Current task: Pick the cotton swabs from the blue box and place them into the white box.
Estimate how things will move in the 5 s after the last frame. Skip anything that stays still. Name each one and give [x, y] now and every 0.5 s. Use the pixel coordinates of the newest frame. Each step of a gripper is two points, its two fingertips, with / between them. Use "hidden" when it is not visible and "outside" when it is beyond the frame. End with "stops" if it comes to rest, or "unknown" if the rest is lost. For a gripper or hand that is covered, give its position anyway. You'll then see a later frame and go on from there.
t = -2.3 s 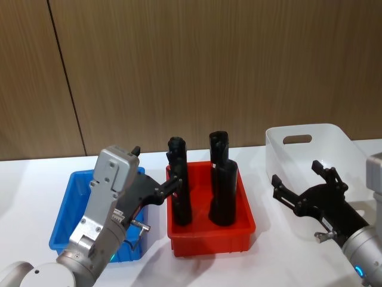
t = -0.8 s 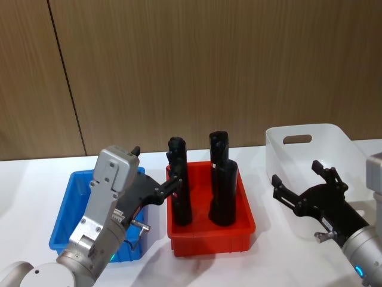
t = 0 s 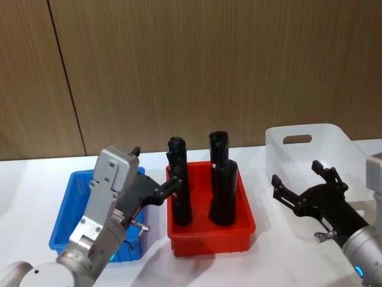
robot's left gripper: [137, 153]/[176, 171] [134, 156]/[173, 172] [113, 169]/[154, 180] [80, 190]/[122, 195] [67, 199]/[108, 204] [66, 197]/[105, 201] [70, 194]/[106, 197] [80, 196]/[113, 200] [90, 201]/[122, 206] [88, 207]/[121, 211] [84, 207]/[117, 212]

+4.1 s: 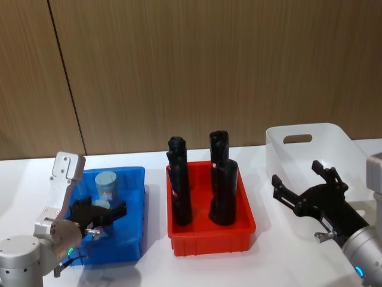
cotton swab jar with light blue lid: [101, 219] [100, 220] [100, 221] [100, 221] [100, 221] [100, 221] [101, 220] [102, 220] [100, 221] [98, 206] [109, 178]
robot's left gripper: [90, 202]/[122, 207] [88, 207]/[120, 212] [83, 203]/[116, 208] [80, 185]/[115, 192] [79, 191]/[114, 197] [82, 200]/[115, 204] [84, 207]/[116, 210] [88, 209]/[115, 212] [89, 211]/[110, 213] [85, 198]/[108, 201] [96, 166]/[119, 172]

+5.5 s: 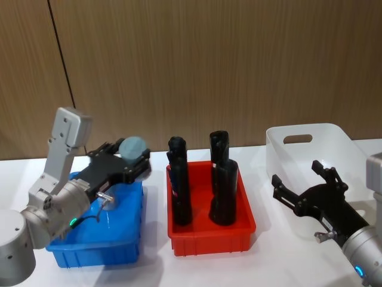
cotton swab jar with light blue lid: [135, 159] [170, 153] [191, 151] [209, 151] [222, 151] [214, 151] [209, 153] [211, 157] stops
robot's left gripper: [123, 145]/[145, 155] [156, 136]/[177, 150] [197, 133]/[215, 151] [216, 133]/[233, 150] [212, 130]/[230, 147] [201, 131]/[219, 146] [198, 133]/[217, 148] [200, 138]/[220, 152] stops
robot's right gripper: [274, 177]/[313, 163] [274, 177]/[313, 163] [274, 177]/[313, 163] [274, 177]/[313, 163] [274, 177]/[313, 163] [274, 177]/[313, 163] [274, 177]/[313, 163] [274, 177]/[313, 163] [274, 177]/[313, 163] [265, 180]/[301, 162] [249, 189]/[280, 165]

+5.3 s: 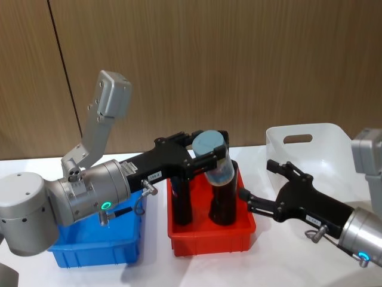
robot's right gripper: [240, 190]/[268, 163] [228, 183]/[254, 156] [216, 181]/[241, 153] [208, 184]/[233, 155] [208, 182]/[232, 152] [207, 177]/[231, 148] [203, 173]/[226, 145] [201, 168]/[218, 148] [199, 167]/[215, 147] [198, 163]/[214, 143] [197, 163]/[213, 142]

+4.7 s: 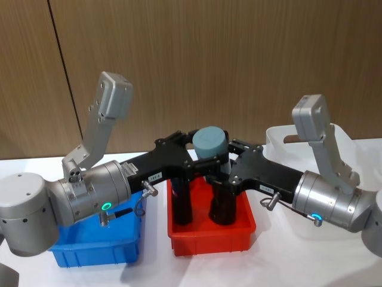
cotton swab jar with light blue lid: [213, 155] [214, 155] [223, 153] [246, 148] [269, 143] [287, 144] [302, 146] [312, 171] [319, 204] stops
robot's right gripper: [198, 163]/[214, 143] [197, 163]/[213, 142] [204, 162]/[221, 143] [224, 159]/[242, 143] [253, 149]/[272, 137] [277, 144]/[297, 135] [289, 149]/[309, 141] [295, 151]/[320, 143] [297, 149]/[327, 140] stops

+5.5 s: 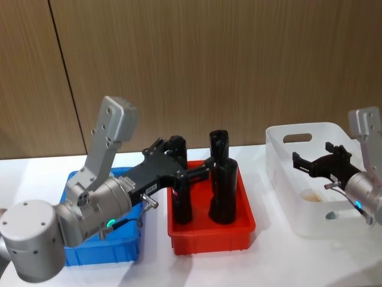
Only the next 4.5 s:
robot's left gripper: [178, 143]/[210, 163] [161, 147]/[196, 167] [143, 152]/[181, 170] [138, 153]/[177, 170] stops
robot's right gripper: [294, 154]/[325, 144] [289, 160]/[321, 149] [283, 166]/[317, 154] [278, 173]/[314, 159] [275, 176]/[313, 163] [274, 176]/[313, 163] [274, 177]/[313, 163] [271, 177]/[309, 163] [251, 178]/[283, 162] [236, 178]/[263, 164]

